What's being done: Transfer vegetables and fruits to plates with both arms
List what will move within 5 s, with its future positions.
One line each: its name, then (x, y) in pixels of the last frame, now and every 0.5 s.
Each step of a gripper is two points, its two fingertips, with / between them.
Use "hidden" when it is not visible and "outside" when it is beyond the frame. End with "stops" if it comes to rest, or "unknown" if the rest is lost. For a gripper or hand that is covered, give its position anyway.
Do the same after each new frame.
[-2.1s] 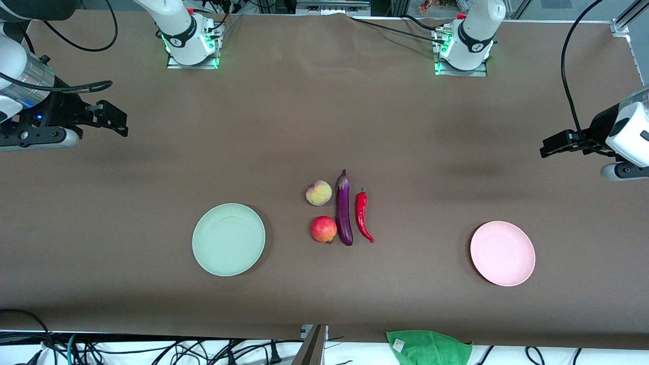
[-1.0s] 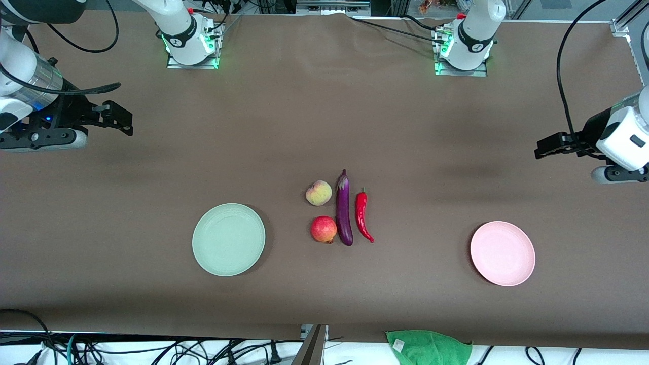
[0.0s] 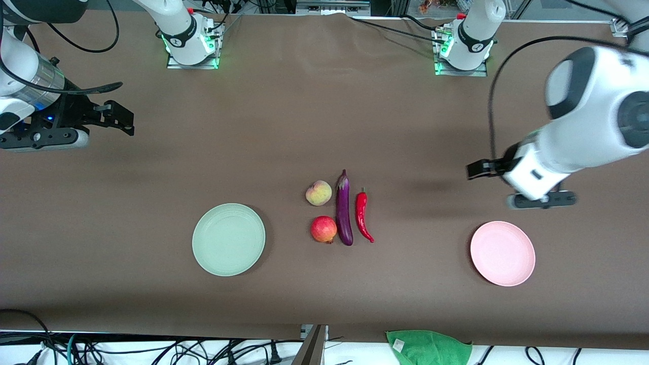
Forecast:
red chili pepper: (363, 216) (363, 216) (363, 216) (363, 216) (363, 216) (363, 216) (365, 216) (407, 225) (450, 235) (492, 239) (495, 241)
robot's left gripper: (467, 176)/(502, 174) (390, 199)/(421, 195) (354, 204)/(382, 201) (350, 207)/(376, 204) (350, 212)/(376, 210) (354, 214)/(379, 212) (355, 217)/(374, 216) (364, 221)/(371, 220) (424, 234)/(432, 235) (486, 239)/(494, 240) (489, 241)/(499, 242)
robot's right gripper: (90, 135)/(131, 132) (91, 135)/(132, 132) (91, 135)/(132, 132) (91, 135)/(132, 132) (92, 136)/(133, 133) (92, 136)/(133, 133) (92, 137)/(133, 134) (97, 139)/(137, 136) (148, 155)/(184, 149) (232, 183)/(263, 178) (295, 184)/(323, 181)

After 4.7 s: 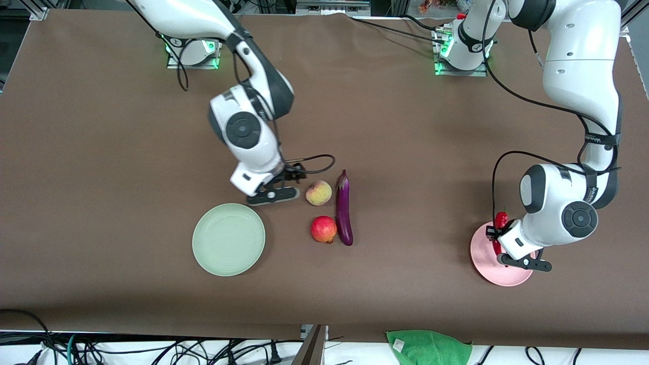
yellow-green peach: (318, 193) (318, 193) (320, 193) (320, 194) (300, 200) (232, 222) (224, 234) (219, 237) stops
purple eggplant: (344, 209) (344, 209) (344, 209) (344, 209) (344, 209) (344, 209) (344, 209) (344, 209) (349, 212) (385, 225) (456, 243)
robot's left gripper: (490, 238)/(498, 239) (483, 241)/(501, 243) (475, 242)/(503, 245) (450, 241)/(477, 242) (413, 233)/(440, 233) (365, 220)/(392, 220) (339, 210)/(366, 212) (336, 206)/(362, 209) (340, 207)/(353, 208) (366, 220)/(376, 221) (449, 239)/(460, 241)
robot's right gripper: (267, 186)/(297, 181) (300, 188)/(327, 185) (304, 191)/(331, 188) (308, 194)/(331, 191) (285, 195)/(311, 192) (213, 222)/(238, 213) (208, 242)/(231, 231) (200, 241)/(226, 229) (208, 231)/(235, 220) (265, 217)/(294, 214) (296, 219)/(322, 220)

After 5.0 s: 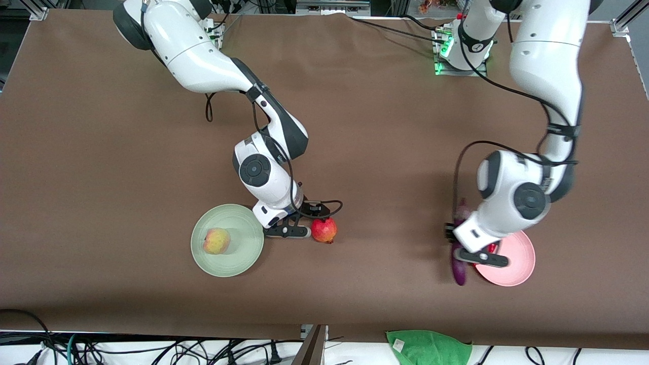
purple eggplant: (459, 243) (505, 244) stops
red pomegranate: (323, 229) (323, 229) (324, 230) (301, 234) (277, 237) (255, 240) (243, 237) (237, 236) stops
robot's left gripper: (452, 240)/(463, 242) (498, 241)/(509, 244) (495, 244)/(506, 247) (489, 242)/(515, 247) (496, 232)/(526, 235) (536, 190)/(575, 193) (570, 158)/(612, 158) (556, 132)/(594, 131) (553, 138)/(591, 137) stops
robot's right gripper: (296, 220)/(323, 220) (304, 223)/(330, 225) (312, 224)/(337, 226) (308, 228)/(330, 229) (290, 230)/(314, 229) (234, 238)/(259, 233) (220, 235)/(246, 229) (212, 227)/(240, 221) (162, 220)/(193, 210) (108, 166)/(146, 156) (88, 142)/(127, 134)

